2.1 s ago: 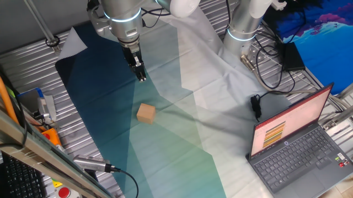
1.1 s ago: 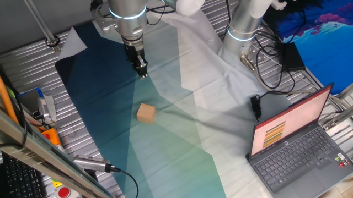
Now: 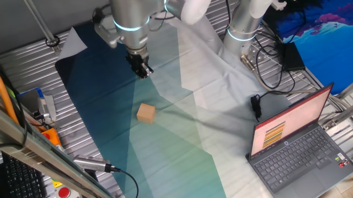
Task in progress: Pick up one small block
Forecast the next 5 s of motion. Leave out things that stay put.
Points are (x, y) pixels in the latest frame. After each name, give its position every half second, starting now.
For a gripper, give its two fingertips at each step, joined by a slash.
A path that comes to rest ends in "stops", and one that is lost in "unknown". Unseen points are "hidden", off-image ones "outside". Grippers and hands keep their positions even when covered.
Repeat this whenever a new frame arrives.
gripper: (141, 78)/(141, 78) (143, 84)/(143, 84) (143, 87)/(143, 87) (141, 88)/(141, 88) (136, 92)/(136, 92) (138, 100)/(133, 97) (140, 107)/(133, 102) (148, 114)/(134, 103) (152, 118)/(137, 107) stops

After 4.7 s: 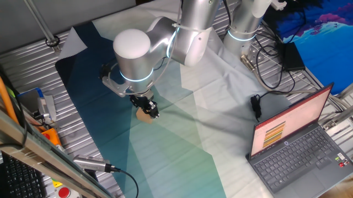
small wooden block: (146, 113) (146, 113) (146, 113) (146, 113) (146, 113) (145, 113) (144, 112) (144, 107) (145, 99) (142, 92) (139, 83)
gripper: (153, 117)/(138, 107) (153, 117)/(138, 107) (153, 117)/(138, 107) (154, 116)/(139, 108) (155, 117)/(139, 108) (154, 116)/(140, 108) (151, 115)/(140, 108) (151, 109)/(139, 102) (153, 98)/(141, 91) (150, 92)/(137, 86) (145, 78)/(133, 72)

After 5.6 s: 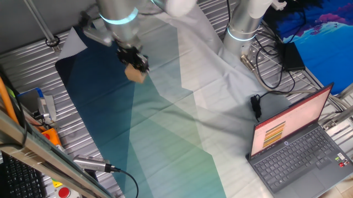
small wooden block: (136, 73) (131, 68) (132, 71) (133, 77) (138, 86) (140, 93) (141, 97) (141, 94) (142, 85) (143, 80) (143, 78)
gripper: (142, 71)/(129, 66) (139, 67)/(126, 62) (139, 69)/(126, 64) (141, 80)/(129, 74) (144, 88)/(132, 81) (148, 95)/(136, 88) (146, 100)/(135, 91) (147, 95)/(136, 87) (147, 84)/(136, 77) (150, 78)/(138, 71) (150, 78)/(138, 71)

